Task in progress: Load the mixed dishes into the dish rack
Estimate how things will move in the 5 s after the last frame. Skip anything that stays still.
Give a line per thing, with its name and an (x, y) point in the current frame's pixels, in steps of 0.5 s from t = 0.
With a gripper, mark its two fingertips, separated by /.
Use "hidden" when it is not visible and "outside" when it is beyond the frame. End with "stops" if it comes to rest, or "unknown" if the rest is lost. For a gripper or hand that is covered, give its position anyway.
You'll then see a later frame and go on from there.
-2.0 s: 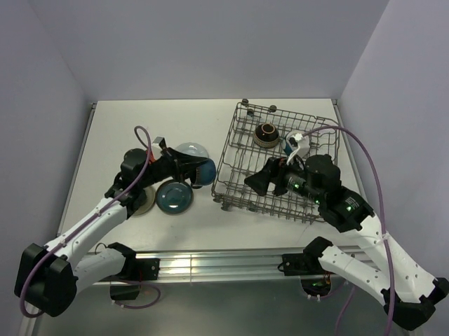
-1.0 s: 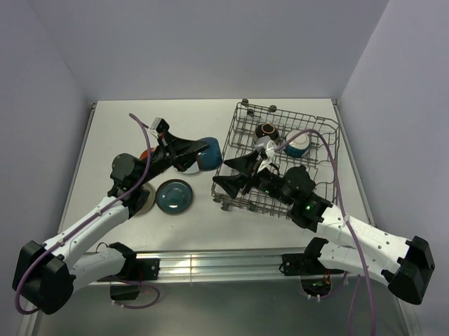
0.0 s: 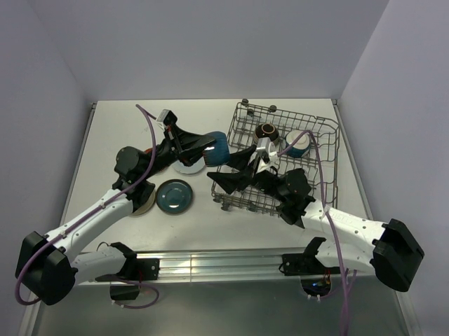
blue mug: (216, 148) (214, 151) (212, 152) (221, 151) (235, 153) (250, 165) (257, 175) (257, 179) stops
small beige mug: hidden hidden hidden hidden (135, 195) (135, 195) (135, 195) (135, 195) (135, 195) (134, 195) (146, 183)
robot's left gripper: (215, 139)/(215, 138) (214, 140)/(213, 139) (217, 146)/(210, 138) (218, 155)/(209, 140) (185, 168)/(181, 151) (159, 176)/(166, 163) (149, 189)/(158, 177) (133, 199)/(143, 186) (128, 199)/(136, 187) (133, 197)/(141, 187) (137, 184)/(137, 184)
robot's right gripper: (208, 172)/(215, 156) (210, 162)/(211, 160) (209, 167)/(210, 165) (219, 167)/(220, 165) (233, 168)/(235, 167) (257, 180)/(260, 179) (265, 190)/(268, 189) (264, 192)/(267, 191) (258, 190)/(274, 185) (255, 182)/(274, 178) (256, 175)/(279, 172)

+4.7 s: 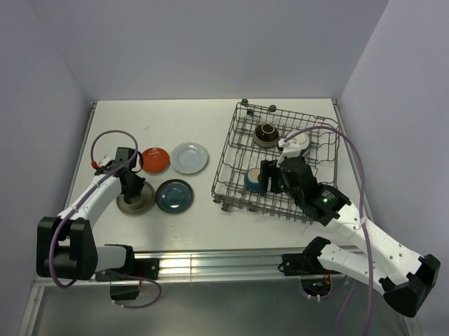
small beige mug: (133, 195) (158, 173) (181, 170) (195, 179) (198, 182) (217, 180) (246, 182) (271, 188) stops
robot's left gripper: (139, 191)/(139, 191) (143, 162)/(143, 162) (180, 166)/(180, 166) (192, 176)/(192, 176) (194, 178)/(194, 178) (199, 179)/(192, 165) (163, 170)/(172, 154) (159, 182)/(170, 166) (156, 187)/(169, 171) (155, 182)/(168, 168) (157, 179)/(170, 165)
robot's right gripper: (258, 177)/(279, 173) (245, 178)/(267, 176) (220, 183)/(233, 179) (201, 187)/(210, 179) (197, 184)/(205, 176) (200, 185)/(209, 180) (245, 181)/(262, 181) (269, 181)/(286, 184) (267, 186)/(284, 188) (266, 186)/(283, 188) (261, 182)/(284, 185)

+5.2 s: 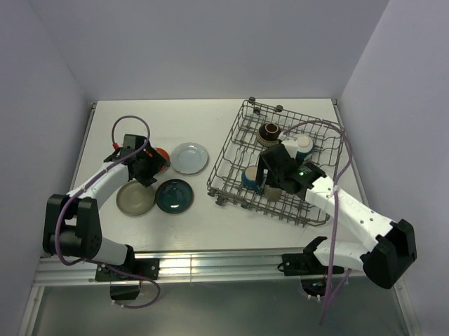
pale blue plate: (189, 158) (189, 158) (189, 158) (189, 158) (197, 152) (195, 155) (187, 165) (177, 167) (175, 157) (185, 152) (197, 156)
robot's left gripper: (156, 179)/(168, 165) (156, 176)/(164, 161) (161, 180)/(168, 166) (172, 169)/(178, 155) (183, 161)/(184, 159) (183, 159)/(183, 159) (175, 167)/(175, 167) (164, 170)/(165, 170) (160, 159)/(160, 159) (166, 156)/(166, 156) (170, 164)/(170, 163)
robot's right gripper: (261, 177)/(285, 180) (266, 168)/(291, 172) (266, 166)/(291, 169) (266, 170)/(290, 172) (269, 169)/(294, 172) (265, 173)/(290, 176) (250, 175)/(272, 179) (238, 179)/(260, 182) (222, 177)/(243, 179) (204, 163)/(218, 166) (193, 160)/(202, 164)

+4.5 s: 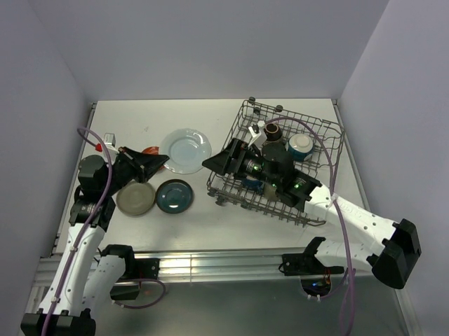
pale blue plate: (185, 151) (197, 157) (210, 163) (266, 153) (307, 162) (311, 163) (311, 166) (311, 168) (313, 168) stops
robot's left gripper: (167, 156)/(167, 156) (170, 164)/(170, 164) (174, 172)/(175, 163) (157, 174)/(167, 159) (162, 185)/(172, 171) (164, 190)/(174, 177) (167, 192)/(177, 180) (167, 194)/(178, 182) (168, 196)/(179, 185) stops
robot's right gripper: (203, 162)/(217, 166) (193, 160)/(201, 164) (200, 162)/(202, 163) (279, 147)/(282, 149) (317, 156)/(321, 158) (321, 160)/(325, 162) (321, 162)/(325, 163) (318, 164)/(322, 165) (318, 170)/(322, 171) (313, 170)/(328, 174) (313, 167)/(335, 175)

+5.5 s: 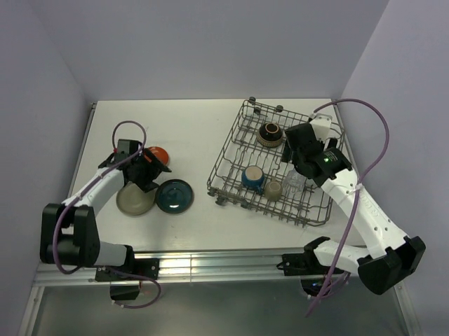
dark teal plate: (174, 196) (174, 196) (174, 196) (173, 198) (164, 198) (169, 189) (170, 185) (171, 181) (172, 177) (188, 171) (229, 150)
beige plate: (136, 198) (136, 198) (136, 198) (135, 197) (124, 196) stops
robot's left gripper: (158, 185)/(170, 171) (169, 183)/(181, 170) (172, 191)/(181, 180) (176, 183)/(178, 182) (176, 184)/(176, 184) (179, 173)/(179, 173) (176, 171)/(176, 171) (180, 167)/(180, 167) (180, 162)/(180, 162) (152, 154)/(169, 133) (137, 163)/(155, 142)
robot's right gripper: (294, 154)/(320, 161) (274, 156)/(301, 159) (269, 162)/(297, 163) (276, 165)/(305, 167) (264, 169)/(292, 169) (214, 178)/(237, 173) (180, 186)/(202, 177) (171, 183)/(188, 173) (175, 180)/(178, 178) (191, 179)/(194, 178) (224, 140)/(228, 140)

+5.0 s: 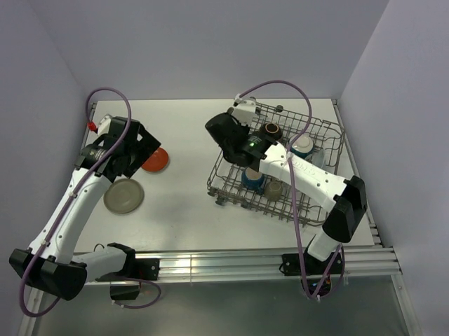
dark teal plate: (232, 148) (241, 141) (243, 147) (245, 148) (247, 150) stops
robot's left gripper: (138, 165)/(156, 145) (141, 166)/(159, 148) (143, 172)/(161, 154) (142, 174)/(160, 156) (144, 174)/(162, 157) (147, 177)/(164, 159) (146, 179)/(162, 161) (149, 185)/(159, 166) (151, 180)/(158, 161) (155, 173)/(159, 158) (151, 173)/(154, 162)
robot's right gripper: (229, 135)/(233, 136) (251, 137)/(254, 138) (246, 148)/(249, 148) (249, 148)/(252, 149) (250, 151)/(253, 152) (240, 153)/(260, 158) (239, 154)/(262, 159) (256, 148)/(281, 156) (263, 148)/(289, 156) (267, 147)/(293, 155) (267, 146)/(292, 154)

